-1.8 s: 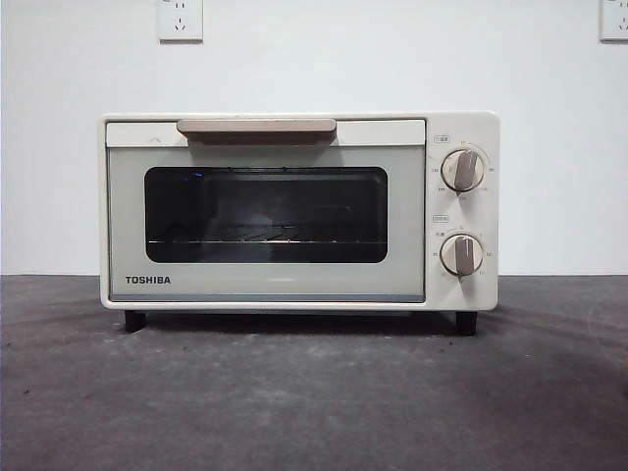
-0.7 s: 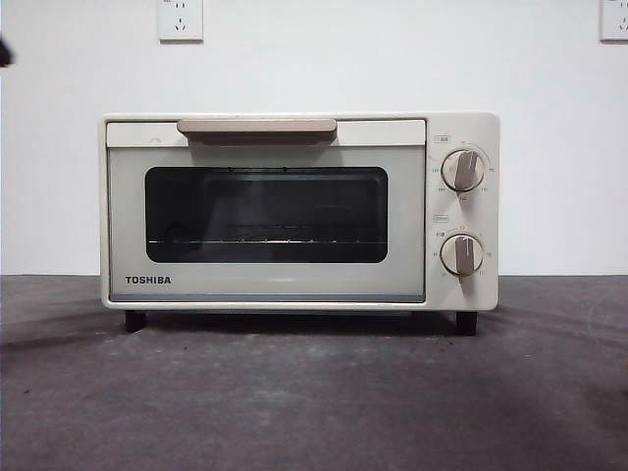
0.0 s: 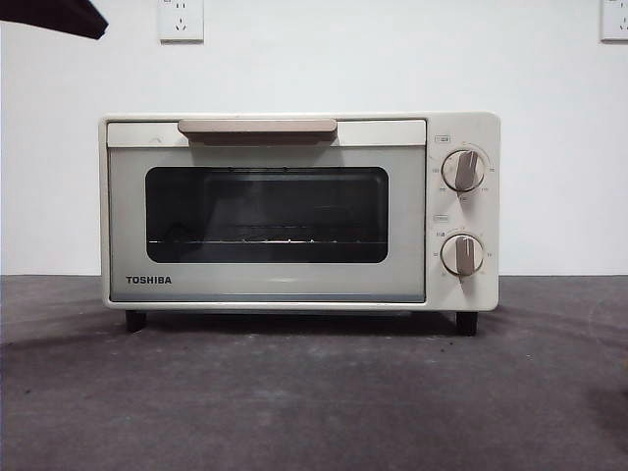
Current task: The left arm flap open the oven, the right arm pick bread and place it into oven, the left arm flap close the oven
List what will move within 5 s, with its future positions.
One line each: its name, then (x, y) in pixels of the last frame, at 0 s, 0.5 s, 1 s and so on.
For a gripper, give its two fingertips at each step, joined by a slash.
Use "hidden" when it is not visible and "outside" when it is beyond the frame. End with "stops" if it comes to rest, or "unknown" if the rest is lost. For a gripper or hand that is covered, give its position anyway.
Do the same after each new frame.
oven door with glass window and handle: (266, 210) (266, 210) (266, 210) (266, 210) (266, 210) (266, 210) (266, 210) (266, 210) (265, 210) (260, 212) (252, 228)
left gripper: (98, 38)/(107, 26) (95, 46)/(102, 37) (91, 57)/(96, 50) (84, 71)/(90, 65) (82, 75)/(88, 68) (106, 52)/(112, 45) (168, 28)/(175, 21) (241, 99)/(249, 93) (240, 121)/(248, 117) (227, 136)/(235, 132) (213, 184)/(223, 179)
right gripper: outside outside outside (607, 142)/(626, 142) (623, 322)/(626, 303) (626, 378)/(626, 348) outside outside outside outside outside

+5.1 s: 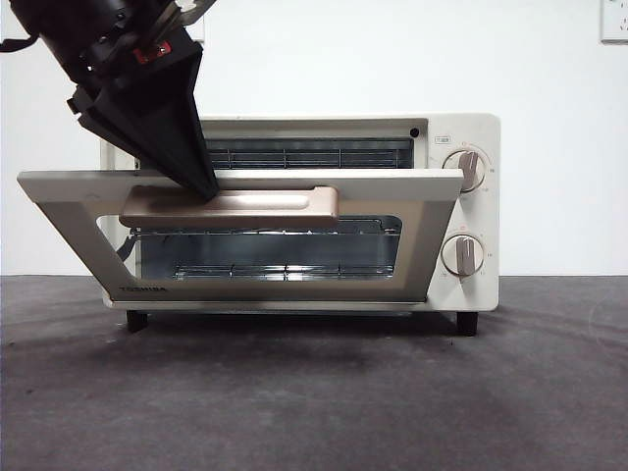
oven door with glass window and handle: (250, 234) (243, 269) (245, 308) (245, 332) stops
golden bread: hidden hidden hidden (478, 97) (309, 178) (297, 201) (305, 211) (308, 225) stops
left gripper: (207, 198)/(217, 192) (186, 277)/(198, 268) (159, 208)/(172, 199) (84, 92)/(96, 83) outside outside outside outside outside (82, 128)/(96, 120) outside
right gripper: outside outside outside (464, 69)/(507, 114) (301, 152)/(334, 190) (283, 190)/(310, 222) (271, 164)/(318, 216) (251, 126)/(319, 202) (289, 75)/(385, 146) outside outside

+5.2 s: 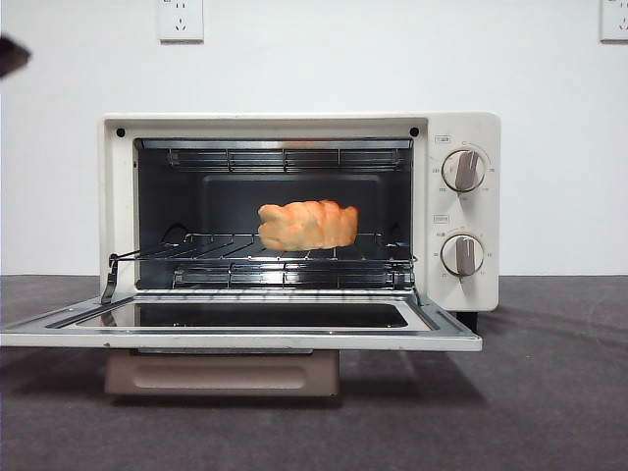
oven door with glass window and handle: (245, 332) (245, 332) (245, 332) (246, 330) (245, 319) (250, 282) (264, 221) (269, 210) stops
golden bread: (308, 225) (308, 225) (308, 225) (309, 225) (311, 223) (314, 217) (315, 212) (314, 217) stops
left gripper: outside outside (0, 373)/(0, 370) (0, 377)/(1, 374) (7, 364)/(13, 360) (42, 313)/(52, 307) (99, 222)/(107, 218) (124, 164)/(130, 159) (113, 40)/(119, 36) outside outside

